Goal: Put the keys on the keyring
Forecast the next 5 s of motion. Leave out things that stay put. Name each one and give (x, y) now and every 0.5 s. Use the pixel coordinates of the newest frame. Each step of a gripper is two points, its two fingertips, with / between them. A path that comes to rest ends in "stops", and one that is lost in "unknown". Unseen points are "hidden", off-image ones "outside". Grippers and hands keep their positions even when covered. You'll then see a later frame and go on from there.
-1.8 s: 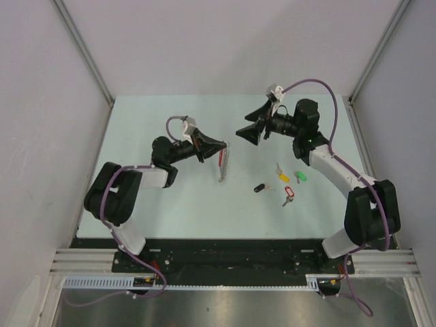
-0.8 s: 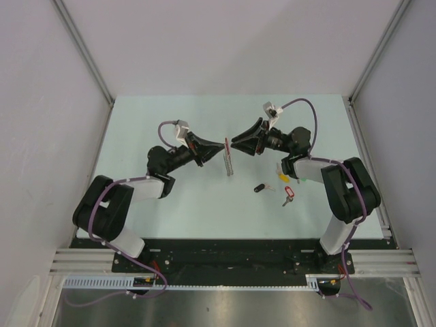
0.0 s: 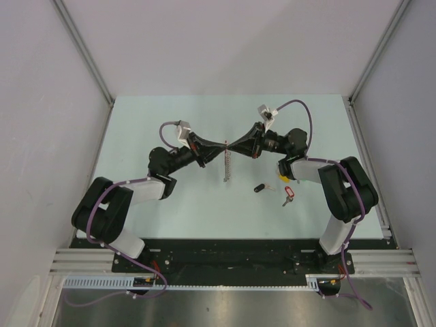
keyring with chain and red tag: (228, 161) (230, 162) (228, 170) (225, 179) (223, 176) (222, 178) stops
robot's left gripper: (227, 146)/(227, 146) (219, 143)/(222, 147) (213, 143)/(218, 153) (216, 154)/(219, 164) (218, 162)/(219, 169) (220, 163)/(221, 168) stops
robot's right gripper: (228, 146)/(228, 146) (229, 148)/(229, 148) (228, 143)/(228, 143) (226, 162)/(226, 162) (225, 166)/(225, 166) (223, 168)/(223, 168) (223, 168)/(223, 168) (223, 168)/(223, 168) (236, 156)/(248, 139) (257, 166)/(275, 159) (261, 186)/(272, 185)

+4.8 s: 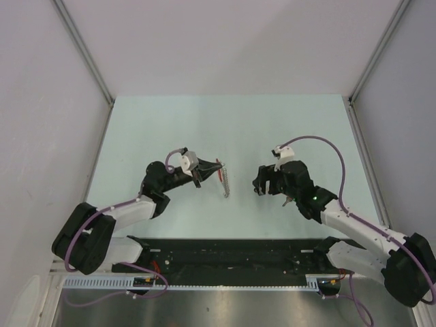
robot's left gripper: (222, 165)/(222, 165) (220, 167)/(220, 167) (218, 167)/(218, 167) (217, 171)/(217, 171) stops
robot's right gripper: (254, 181)/(272, 177) (267, 186)/(271, 186) (264, 183)/(267, 183) (267, 189)/(270, 190) (265, 187)/(268, 187) (264, 188)/(267, 188) (264, 187)/(266, 187) stops

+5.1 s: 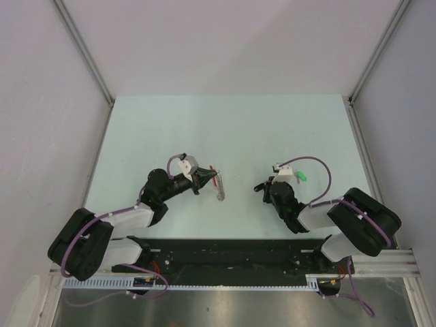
keyring with chain and red tag: (219, 183) (220, 186) (222, 190) (222, 191) (223, 197) (224, 201) stops
key with black tag: (264, 187) (259, 177) (252, 173) (251, 176) hidden hidden hidden (230, 193) stops
robot's left gripper: (217, 172)/(217, 172) (219, 175)/(219, 175) (220, 179)/(220, 179) (221, 181)/(221, 181) (222, 185)/(222, 185) (224, 191)/(224, 191) stops
robot's right gripper: (265, 185)/(265, 185) (260, 173)/(260, 173) (260, 172)/(260, 172) (244, 180)/(244, 180) (233, 192)/(233, 192) (233, 190)/(233, 190) (231, 192)/(231, 192) stops

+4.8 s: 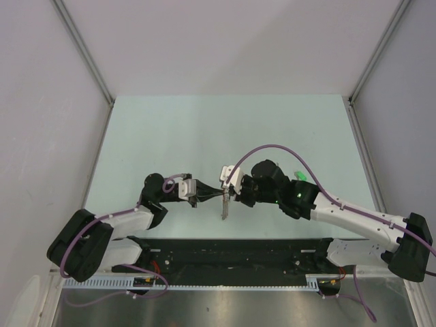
robot's right gripper: (230, 193)/(230, 193) (229, 194)/(229, 194) (229, 193)/(229, 193) (229, 194)/(229, 194) (229, 194)/(229, 194) (229, 196)/(229, 196) (230, 196)/(230, 196) (230, 197)/(230, 197) (230, 198)/(230, 198) (231, 197)/(231, 197) (231, 195)/(234, 184)

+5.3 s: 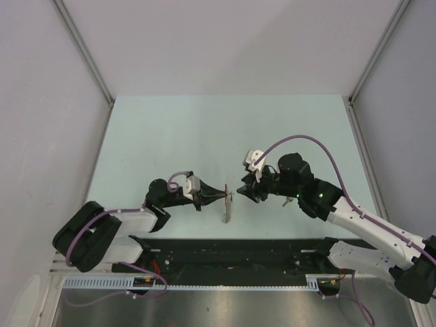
robot's right gripper: (237, 190)/(241, 181) (234, 192)/(236, 186) (232, 192)/(234, 187) (232, 193)/(232, 190) (231, 193)/(231, 193) (230, 194)/(230, 194) (232, 192)/(232, 192) (234, 190)/(234, 190) stops

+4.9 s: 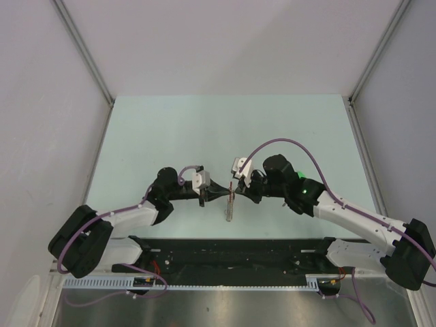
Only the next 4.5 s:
keyring with chain and red tag: (230, 203) (231, 202) (230, 199) (228, 194) (226, 187) (225, 183) (225, 172) (220, 161) (216, 153) (215, 154)
key with black tag: (233, 196) (233, 193) (232, 190) (231, 187) (229, 180) (228, 173) (228, 158) (223, 149) (219, 141) (218, 141)
robot's left gripper: (231, 192)/(231, 192) (231, 190)/(231, 190) (230, 186)/(230, 186) (227, 183)/(227, 183) (223, 177)/(223, 177) (223, 171)/(223, 171) (224, 152)/(224, 152) (219, 141)/(219, 141) (212, 137)/(212, 137) (212, 138)/(212, 138)
robot's right gripper: (235, 191)/(235, 191) (235, 191)/(235, 191) (235, 193)/(235, 193) (237, 184)/(243, 171) (232, 183)/(236, 173) (228, 178)/(233, 168) (227, 158)/(239, 141) (230, 144)/(245, 126) (225, 140)/(241, 123) (216, 138)/(225, 126)

